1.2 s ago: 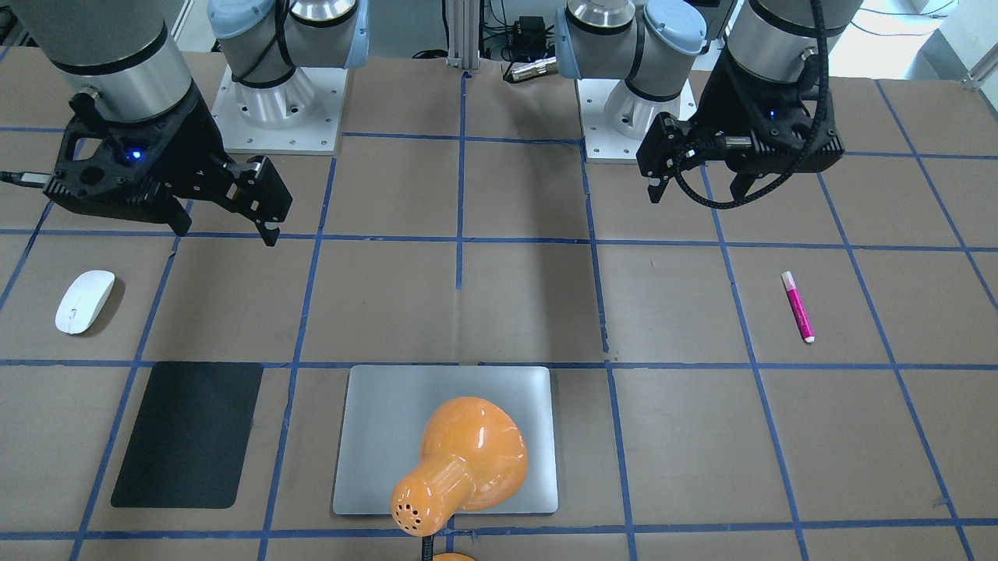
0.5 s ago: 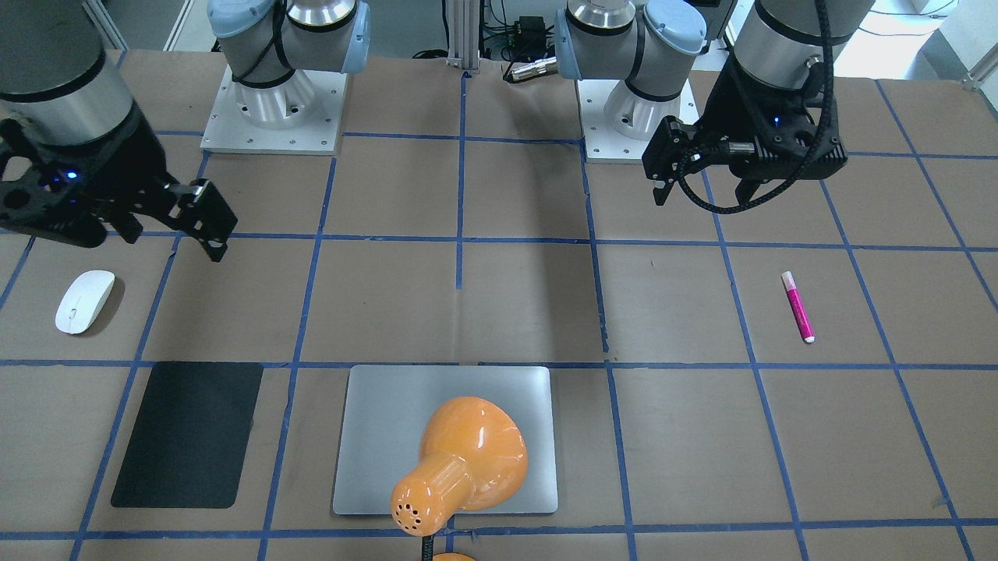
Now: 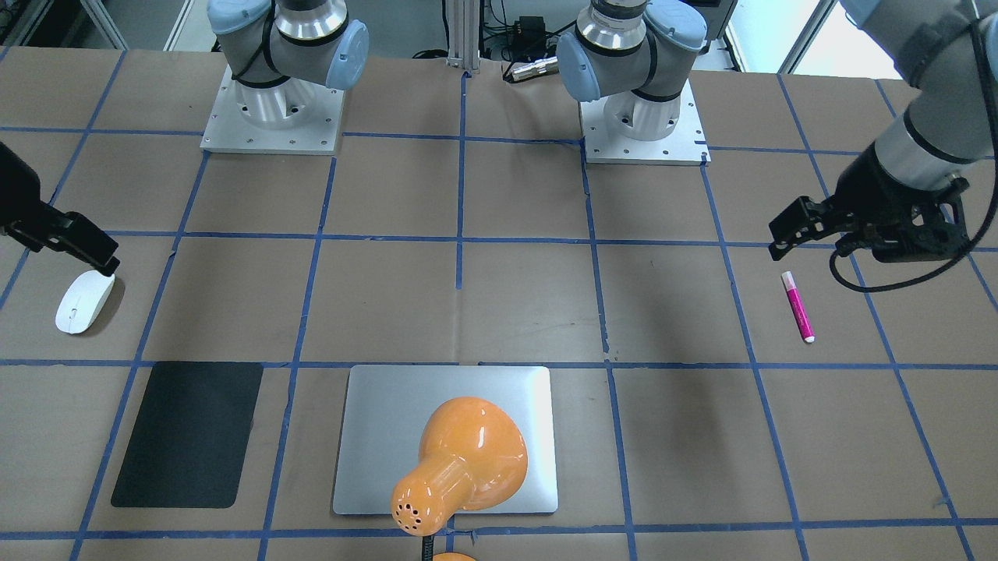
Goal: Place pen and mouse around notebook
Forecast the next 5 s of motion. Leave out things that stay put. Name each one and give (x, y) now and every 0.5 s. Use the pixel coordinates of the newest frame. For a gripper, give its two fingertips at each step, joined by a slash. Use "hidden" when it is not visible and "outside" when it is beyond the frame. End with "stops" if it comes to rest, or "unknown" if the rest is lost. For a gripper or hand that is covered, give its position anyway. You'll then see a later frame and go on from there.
white computer mouse: (86, 301) (86, 301) (86, 301) (86, 301) (86, 301) (86, 301) (88, 311) (98, 346) (107, 382) (127, 415) (169, 435)
pink pen with white cap: (798, 307) (798, 307) (798, 307) (798, 307) (796, 303) (793, 299) (762, 294) (658, 288) (553, 282) (472, 284) (456, 302)
robot's left gripper: (833, 250)/(771, 253) (849, 287)/(799, 291) (835, 291)/(788, 299) (821, 298)/(781, 305) (809, 301)/(785, 304) (799, 299)/(791, 300) (767, 282)/(758, 285) (661, 263)/(654, 269) (530, 261)/(526, 268) (460, 282)/(461, 291) (449, 300)/(451, 309)
robot's right gripper: (113, 270)/(47, 247) (72, 281)/(15, 265) (100, 286)/(46, 278) (100, 304)/(48, 298) (107, 319)/(57, 314) (104, 311)/(53, 306) (106, 305)/(62, 300) (99, 305)/(63, 301) (81, 342)/(39, 341) (158, 424)/(116, 420) (194, 438)/(153, 433)

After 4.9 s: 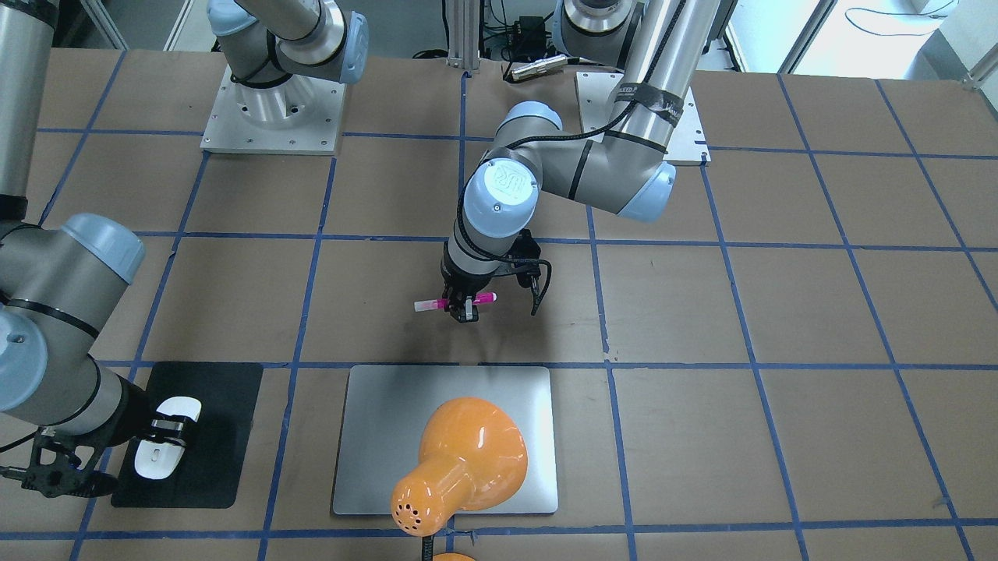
white computer mouse: (167, 436) (176, 429) (186, 422) stops
robot's left gripper: (449, 300)/(450, 308) (453, 299)/(455, 308) (461, 291)/(462, 319) (480, 290)/(477, 340) (577, 270)/(546, 312) (668, 230)/(609, 245) (724, 193)/(653, 197) (733, 193)/(660, 193) stops
robot's right gripper: (190, 440)/(149, 435) (210, 423)/(171, 419) (212, 422)/(152, 416) (234, 344)/(162, 337) (266, 236)/(188, 228) (273, 226)/(195, 218) stops

